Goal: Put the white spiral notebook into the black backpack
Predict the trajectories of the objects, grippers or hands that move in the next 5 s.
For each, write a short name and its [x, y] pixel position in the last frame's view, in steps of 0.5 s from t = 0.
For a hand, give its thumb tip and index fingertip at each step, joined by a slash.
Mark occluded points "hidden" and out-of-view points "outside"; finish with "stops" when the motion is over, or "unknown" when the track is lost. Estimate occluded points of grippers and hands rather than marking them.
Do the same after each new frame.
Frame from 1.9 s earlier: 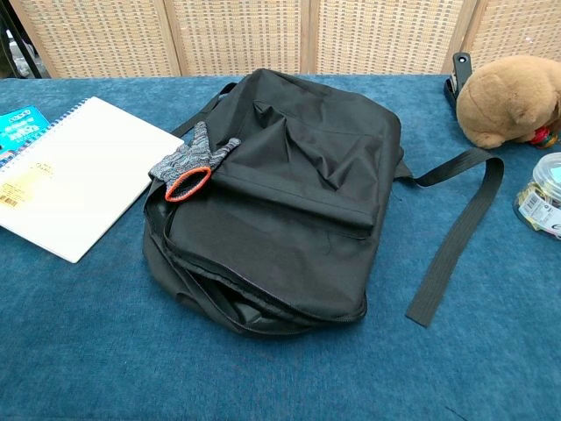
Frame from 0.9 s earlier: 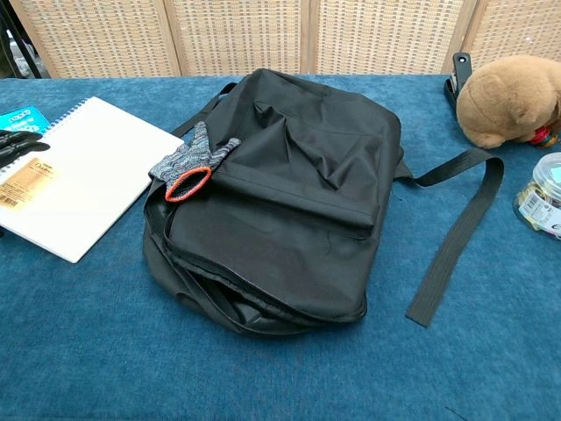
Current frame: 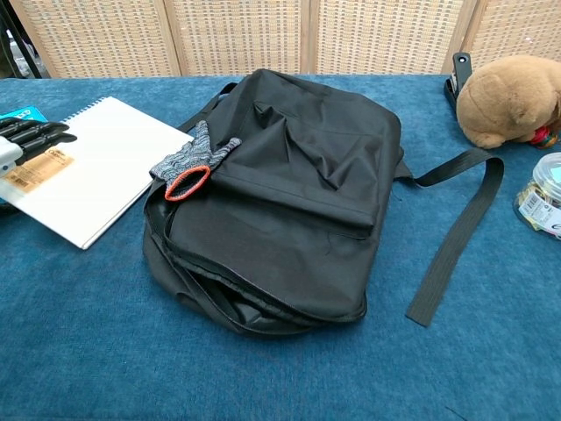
white spiral notebook: [93, 169] [97, 150] [100, 127] [101, 94] [107, 79] [106, 71] [102, 71] [93, 70] [89, 70] [83, 67] [71, 53]
left robot hand: [21, 207]/[75, 138] [38, 166]/[71, 127] [53, 123]/[69, 107] [63, 77]/[76, 55] [70, 53]/[83, 32] [66, 42]/[79, 20] [62, 42]/[74, 20] [50, 40]/[63, 17] [45, 41]/[58, 18] [30, 38]/[44, 14] outside
right robot hand: outside outside outside [501, 276]/[434, 185] [392, 299]/[340, 219] [336, 318]/[294, 239] [311, 329]/[274, 250] [298, 324]/[270, 255] [302, 274]/[287, 247] [316, 222]/[308, 201] [354, 167]/[351, 147]

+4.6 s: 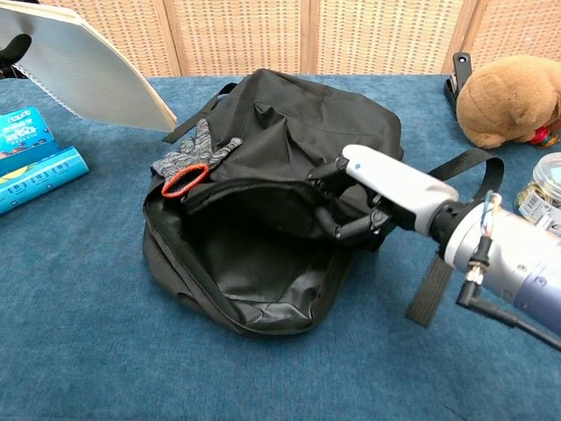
white spiral notebook: [82, 67] [68, 50] [81, 44] [104, 67] [129, 103] [163, 146] [211, 196] [251, 236] [273, 241] [284, 232] [292, 225]
black backpack: [271, 199] [273, 196] [297, 199] [306, 201] [304, 203] [302, 204] [302, 203] [302, 198] [303, 193] stops
gray knit glove with orange cuff: [192, 159] [187, 152] [202, 157] [207, 162] [207, 169] [210, 171] [217, 164] [222, 159] hidden hidden hidden
left robot hand: [27, 38]/[40, 12] outside outside outside outside [35, 98]/[70, 80] [121, 170]/[158, 137] [179, 214]/[214, 186] [207, 220]/[238, 202] [220, 216]/[248, 199] [229, 214]/[254, 198]
right robot hand: [319, 212]/[312, 189] [363, 156]/[360, 137] [389, 135]/[386, 117] [394, 130]/[390, 111] [385, 133]/[382, 114] [377, 135]/[372, 117] [376, 130]/[371, 112] [371, 125]/[366, 107] [355, 122]/[351, 102] [341, 118]/[338, 97] [340, 107]/[334, 88]

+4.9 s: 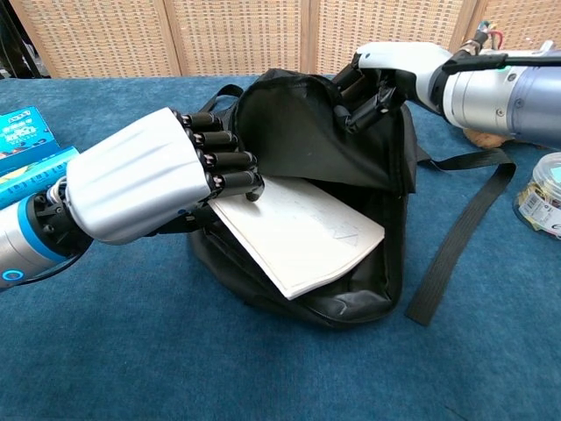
white spiral notebook: [291, 226] [298, 221] [302, 217] [307, 214] [316, 203] [322, 190] [325, 185] [326, 176] [311, 168] [300, 160] [303, 156]
black backpack: [303, 191] [305, 186] [307, 179] [310, 172] [312, 167] [315, 161] [316, 157] [318, 152] [319, 152] [317, 151] [317, 147]
gray knit glove with orange cuff: hidden hidden [219, 140] hidden hidden hidden [202, 138] [193, 142] [183, 156] [177, 161] [177, 161]
left robot hand: [227, 213]/[253, 197] [235, 216]/[259, 201] [240, 215]/[263, 199] [245, 209]/[269, 193] [254, 202]/[275, 189] [258, 193]/[277, 180] [259, 192]/[278, 179] [261, 186]/[280, 171] [255, 183]/[273, 169] [257, 176]/[275, 160] [266, 175]/[285, 157]
right robot hand: [339, 110]/[334, 90] [343, 99]/[336, 80] [347, 79]/[340, 61] [349, 60]/[341, 40] [346, 59]/[338, 38] [347, 59]/[339, 38] [349, 57]/[341, 36] [353, 54]/[346, 35] [364, 55]/[357, 37] [362, 53]/[355, 35] [362, 43]/[354, 25]

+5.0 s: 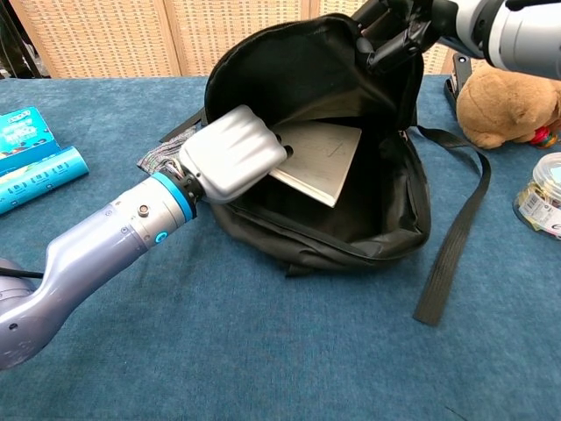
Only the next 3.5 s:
white spiral notebook: [303, 156] [310, 156] [310, 158] [307, 173] [302, 179] stops
black backpack: [317, 147] [319, 146] [321, 146] [321, 148] [321, 157] [314, 166] [315, 170] [316, 171]
left robot hand: [266, 175]/[285, 157] [277, 176]/[296, 160] [272, 173]/[297, 147] [264, 190]/[326, 133] [229, 197]/[300, 118] [166, 140]/[221, 50] [84, 110]/[117, 15] [32, 98]/[53, 0]
right robot hand: [362, 43]/[354, 25] [360, 38]/[352, 19] [373, 36]/[366, 18] [381, 40]/[374, 22] [401, 62]/[395, 44] [390, 131]/[377, 104] [457, 170]/[422, 93] [511, 188]/[459, 75]

